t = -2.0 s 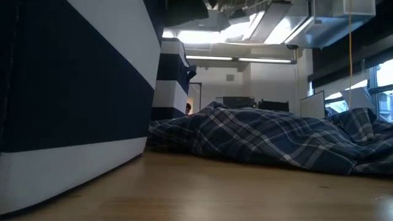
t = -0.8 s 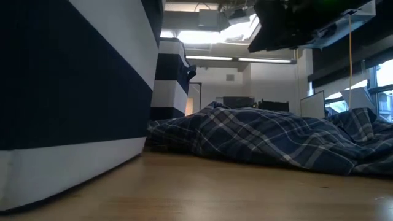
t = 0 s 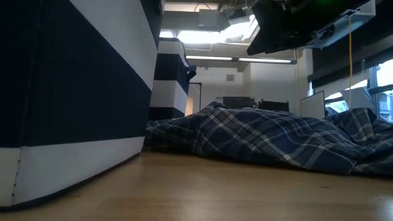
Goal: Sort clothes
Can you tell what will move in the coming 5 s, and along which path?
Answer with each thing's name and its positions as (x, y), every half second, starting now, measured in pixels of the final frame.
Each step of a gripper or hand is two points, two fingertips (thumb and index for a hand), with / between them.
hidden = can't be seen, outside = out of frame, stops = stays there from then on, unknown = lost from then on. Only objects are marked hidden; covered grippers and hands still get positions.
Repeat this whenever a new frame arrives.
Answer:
black robot gripper: (247, 52)/(250, 55) (247, 52)/(250, 55) (247, 52)/(250, 55) (246, 53)/(249, 55) (245, 51)/(248, 54) (268, 41)/(280, 40) (326, 82)/(333, 81) (387, 101)/(392, 100) outside outside outside

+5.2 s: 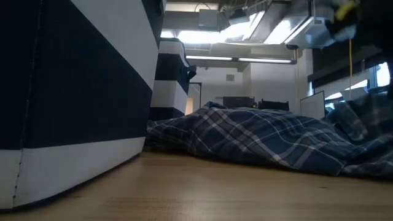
blue plaid shirt: (279, 138) (273, 137) (267, 137) (279, 139) stops
black garment: hidden (367, 104) (297, 64) (204, 50) (196, 50) (187, 49) (189, 49) (193, 50) (195, 52) (195, 51) (187, 42)
black robot gripper: outside (362, 83)/(369, 80) (286, 25)/(293, 21) outside outside outside outside outside outside outside outside

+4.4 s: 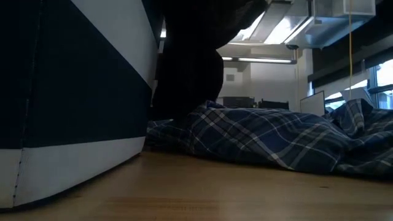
black garment: (196, 53) (188, 44) (182, 37) hidden hidden hidden hidden hidden hidden hidden hidden

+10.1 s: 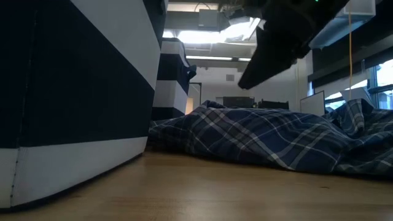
blue plaid shirt: (279, 139) (280, 139) (280, 139) (283, 122) (284, 87) (271, 72) (241, 74) (224, 70) (217, 69) (209, 73) (207, 74)
black robot gripper: (238, 85)/(245, 89) (245, 107)/(252, 109) (253, 128)/(259, 130) (254, 100)/(259, 102) (250, 47)/(255, 49) outside outside outside outside outside outside

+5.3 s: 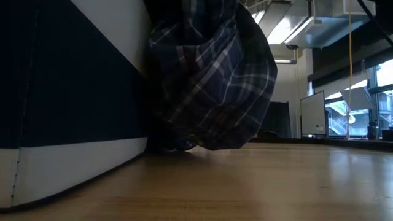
blue plaid shirt: (207, 75) (207, 72) (202, 74) (197, 76) (182, 76) (172, 70) (192, 56) (188, 50) (189, 58) stops
white box: hidden hidden hidden hidden hidden (192, 127) (192, 127) (192, 125) (195, 117) (198, 119) (198, 123)
human hand: outside outside outside outside outside outside outside (188, 117)/(192, 118) (193, 107)/(198, 107) (196, 106)/(200, 107) (194, 110)/(198, 110)

